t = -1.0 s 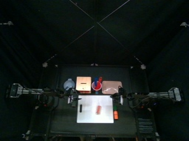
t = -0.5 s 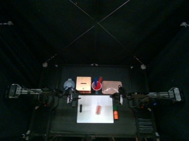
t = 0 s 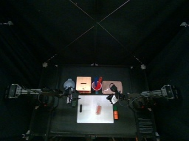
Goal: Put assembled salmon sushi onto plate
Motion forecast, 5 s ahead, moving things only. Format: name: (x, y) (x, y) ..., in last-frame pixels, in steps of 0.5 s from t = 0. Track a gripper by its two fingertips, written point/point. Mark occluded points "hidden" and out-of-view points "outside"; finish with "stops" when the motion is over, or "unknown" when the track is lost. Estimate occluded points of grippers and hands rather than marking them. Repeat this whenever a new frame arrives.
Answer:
salmon sushi: (99, 110) (99, 110) (99, 110) (99, 110) (99, 110) hidden hidden (112, 89) stops
robot's left gripper: (80, 93)/(80, 99) (80, 92)/(80, 98) (80, 91)/(80, 97) stops
robot's right gripper: (106, 100)/(108, 98) (100, 107)/(105, 105) (96, 107)/(103, 106) (95, 109)/(102, 108) (96, 109)/(101, 109) (100, 104)/(105, 103) (107, 92)/(112, 91) (110, 87)/(114, 86) (109, 88)/(115, 87) (107, 87)/(113, 85) (105, 89)/(109, 85)

